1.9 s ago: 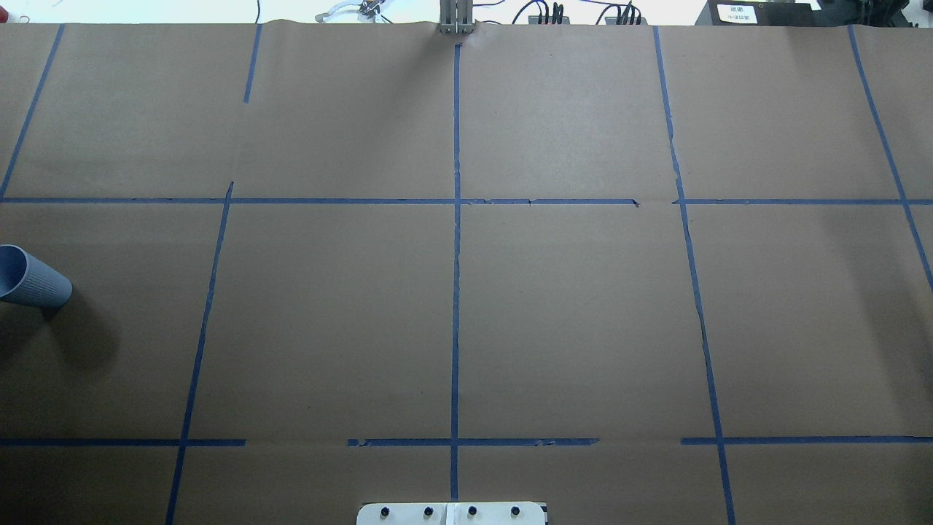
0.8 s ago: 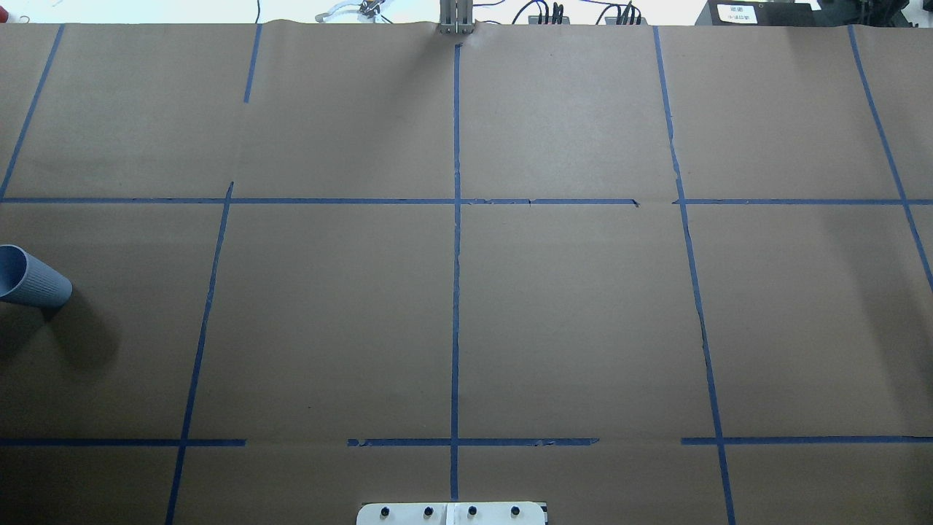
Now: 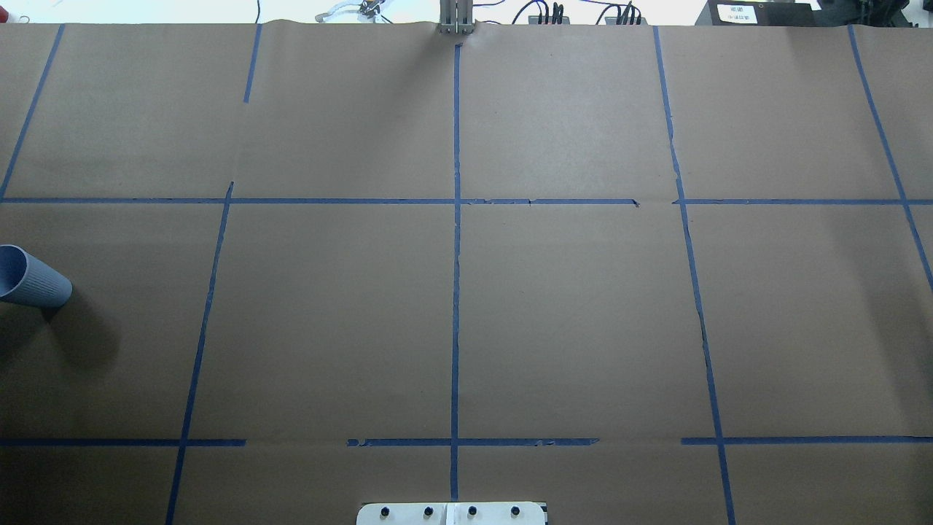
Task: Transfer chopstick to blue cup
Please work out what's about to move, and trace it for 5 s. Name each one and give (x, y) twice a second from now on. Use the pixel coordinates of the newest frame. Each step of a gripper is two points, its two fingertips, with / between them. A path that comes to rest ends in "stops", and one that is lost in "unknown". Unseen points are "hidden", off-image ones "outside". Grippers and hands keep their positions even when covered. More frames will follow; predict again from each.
blue cup: (29, 277) (29, 277) (29, 277) (29, 277) (67, 238) (192, 233) (333, 234) (464, 235) (461, 229) (454, 229) (453, 228)
robot's left gripper: outside outside outside outside (7, 251)/(9, 250) (218, 226)/(221, 225) (402, 240)/(405, 239) (434, 243)/(437, 242) (433, 239)/(436, 237) (426, 239)/(435, 235) (378, 233)/(427, 210)

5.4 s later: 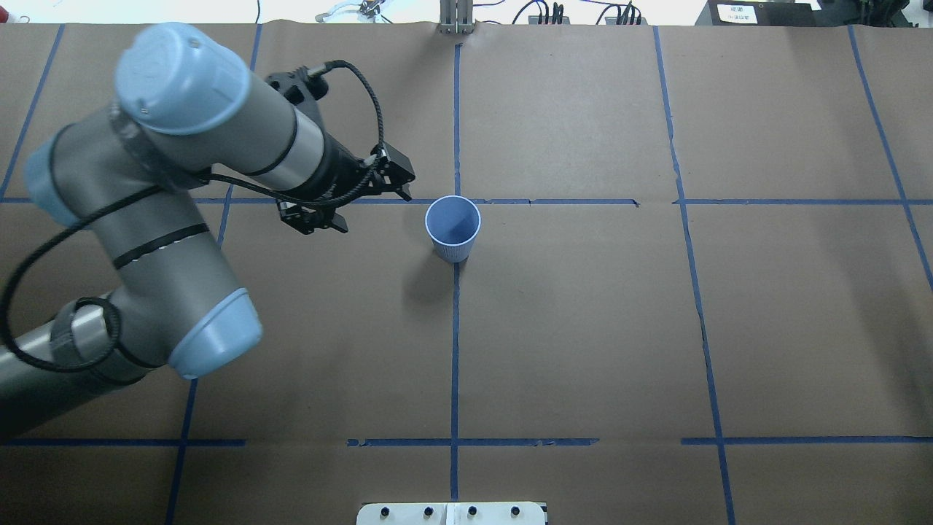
robot's left gripper: (334, 223)/(392, 193) (325, 227)/(383, 196) (323, 228)/(381, 197) (316, 233)/(373, 201) (315, 234)/(372, 203) (315, 234)/(372, 203) (314, 235)/(370, 204) stops

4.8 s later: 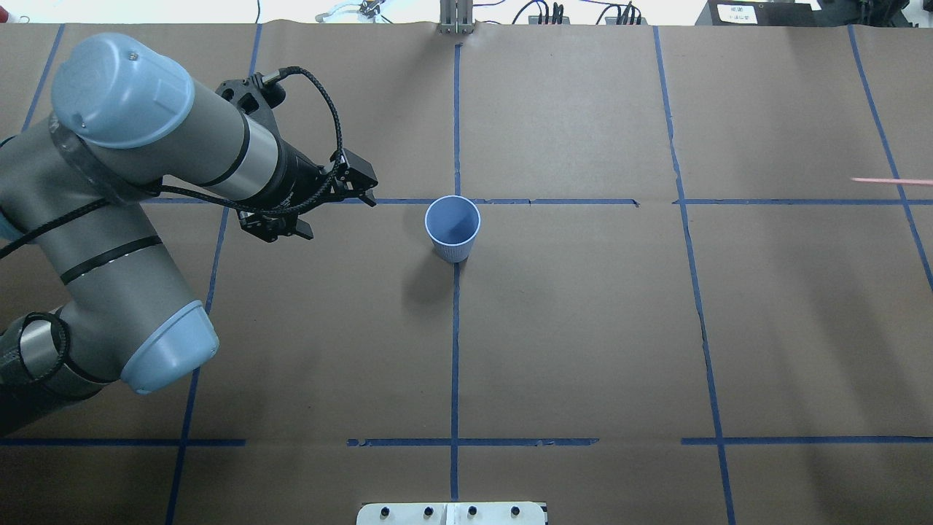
pink chopstick: (915, 182) (803, 144) (619, 164) (492, 187) (472, 197) (462, 234) (451, 245) stops
robot's left gripper: (311, 232)/(368, 202) (298, 227)/(354, 196) (291, 223)/(346, 192) (290, 225)/(345, 193) (286, 227)/(340, 197) (281, 227)/(335, 197) (214, 237)/(271, 217) (63, 248)/(124, 240) outside outside outside
robot's right gripper: outside (754, 140)/(758, 145) (537, 175)/(542, 180) (485, 182)/(490, 186) (466, 198)/(471, 202) (444, 194)/(467, 213) (516, 134)/(566, 181) (736, 126)/(787, 160) outside outside outside

